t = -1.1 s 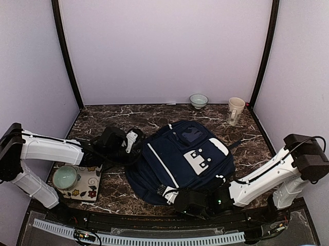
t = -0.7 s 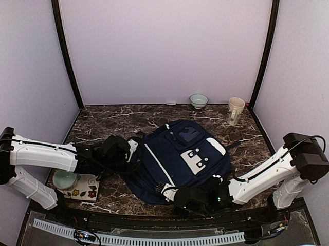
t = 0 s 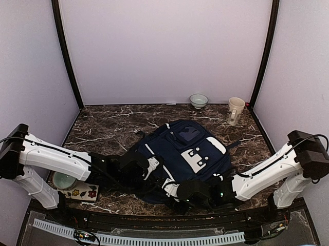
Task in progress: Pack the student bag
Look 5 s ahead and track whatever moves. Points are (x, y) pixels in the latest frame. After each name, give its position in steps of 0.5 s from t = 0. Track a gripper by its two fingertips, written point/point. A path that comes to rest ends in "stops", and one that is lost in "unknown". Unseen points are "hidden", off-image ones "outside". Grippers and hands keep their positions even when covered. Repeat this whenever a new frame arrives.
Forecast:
navy blue backpack: (178, 160) (177, 158) (175, 158) (174, 158) (173, 158) (171, 159) (170, 159) (169, 154) (168, 144) (167, 137) (167, 134)
left gripper: (162, 179)/(161, 183) (147, 163)/(145, 167) (141, 156)/(140, 160) (141, 156)/(140, 160) (143, 162)/(142, 166) (153, 179)/(151, 184) (165, 185)/(162, 189) (165, 182)/(161, 188) (153, 176)/(148, 184) (140, 168)/(136, 177) (123, 156)/(125, 165)
right gripper: (163, 195)/(164, 191) (176, 193)/(178, 189) (173, 192)/(175, 188) (173, 194)/(175, 189) (166, 194)/(168, 190) (163, 194)/(165, 190) (164, 195)/(166, 191) (163, 188)/(165, 184) (159, 173)/(161, 168) (156, 158)/(157, 153) (158, 145)/(159, 140)

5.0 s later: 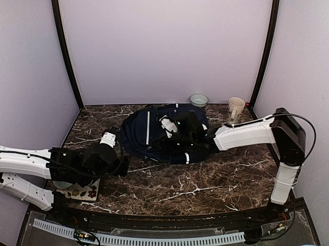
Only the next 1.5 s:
left gripper: (125, 157)/(127, 166) (82, 139)/(92, 140) (78, 138)/(89, 139) (76, 132)/(87, 133)
right gripper: (155, 145)/(156, 140) (212, 139)/(212, 129) (221, 145)/(218, 134) (223, 149)/(218, 137)

